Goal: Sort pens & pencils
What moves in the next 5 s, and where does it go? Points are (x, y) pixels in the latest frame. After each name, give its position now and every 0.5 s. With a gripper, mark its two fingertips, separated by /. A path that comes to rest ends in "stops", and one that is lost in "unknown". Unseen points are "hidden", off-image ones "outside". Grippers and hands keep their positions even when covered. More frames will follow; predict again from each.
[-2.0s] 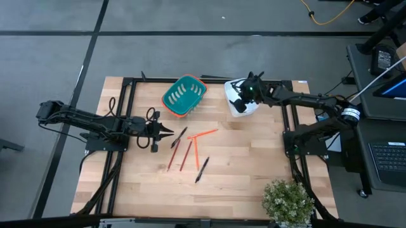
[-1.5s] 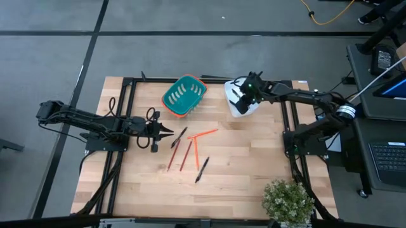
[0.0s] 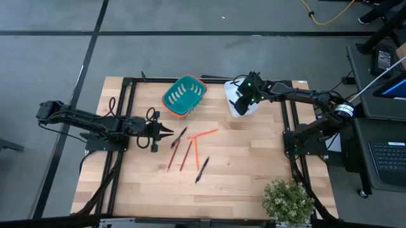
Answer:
robot's right gripper: (235, 104)/(237, 101) (224, 113)/(224, 109) (221, 129)/(221, 125) (220, 147)/(219, 143) (212, 154)/(210, 150) (208, 162)/(206, 158) (204, 165)/(202, 161) (203, 167)/(201, 163) (205, 169)/(203, 165) (206, 170)/(204, 166) (208, 167)/(207, 167)

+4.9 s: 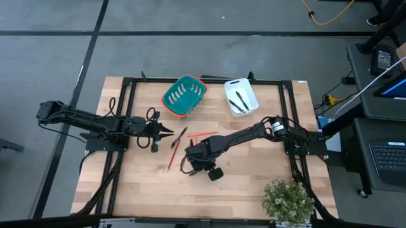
robot's right gripper: (207, 167)/(207, 166) (208, 167)/(207, 166) (208, 161)/(208, 160) (208, 156)/(208, 156) (208, 151)/(208, 151) (204, 157)/(203, 153) (205, 161)/(203, 155) (204, 159)/(203, 153) (204, 158)/(202, 153) (206, 159)/(205, 155) (206, 158)/(206, 157)

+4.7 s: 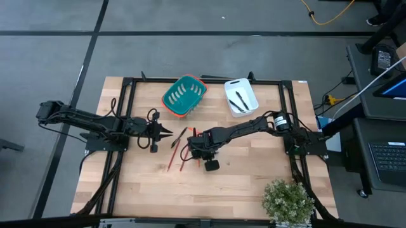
black pen: hidden hidden hidden (209, 139) (217, 131) (228, 125) (238, 119) (242, 110) (245, 104) (245, 98) (244, 94)
robot's right gripper: (206, 158)/(206, 156) (206, 157)/(206, 156) (207, 148)/(207, 147) (209, 142)/(208, 140) (216, 133)/(216, 131) (224, 124)/(224, 123) (232, 121)/(232, 120) (237, 108)/(238, 107) (242, 102)/(242, 101) (243, 94)/(244, 93) (241, 94)/(241, 93)

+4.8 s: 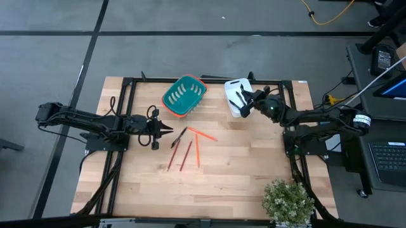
robot's right gripper: (242, 92)/(243, 92) (241, 95)/(242, 95) (239, 101)/(239, 100) (237, 102)/(238, 101) (236, 103)/(239, 100) (236, 103)/(238, 100) (234, 98)/(236, 95) (223, 101)/(224, 97) (222, 118)/(222, 114) (224, 134)/(223, 130) (224, 137)/(223, 133)

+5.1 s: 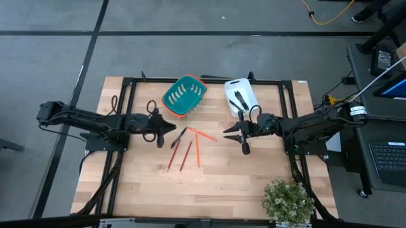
robot's left gripper: (177, 126)/(177, 128) (179, 128)/(180, 130) (182, 134)/(183, 136) (182, 137)/(182, 138) (180, 135)/(181, 136) (180, 135)/(181, 136) (181, 134)/(183, 138) (180, 133)/(182, 136) (176, 136)/(179, 140) stops

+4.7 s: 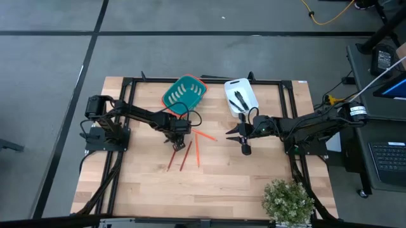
black pen: (175, 136) (175, 135) (176, 134) (183, 135) (191, 137) (200, 137) (203, 137) (204, 137) (204, 136) (205, 136) (207, 133)
robot's left gripper: (175, 139)/(175, 139) (174, 138)/(174, 139) (178, 133)/(178, 134) (187, 133)/(187, 134) (193, 136)/(193, 137) (202, 136)/(202, 137) (206, 135)/(206, 136) (205, 136)/(205, 137) (206, 136)/(205, 137) (206, 135)/(205, 138) (205, 133)/(204, 137)
robot's right gripper: (226, 139)/(226, 134) (226, 139)/(226, 135) (227, 140)/(226, 135) (227, 143)/(227, 139) (221, 141)/(220, 136) (213, 140)/(212, 133) (208, 140)/(207, 133) (205, 139)/(204, 132) (204, 138)/(204, 134) stops

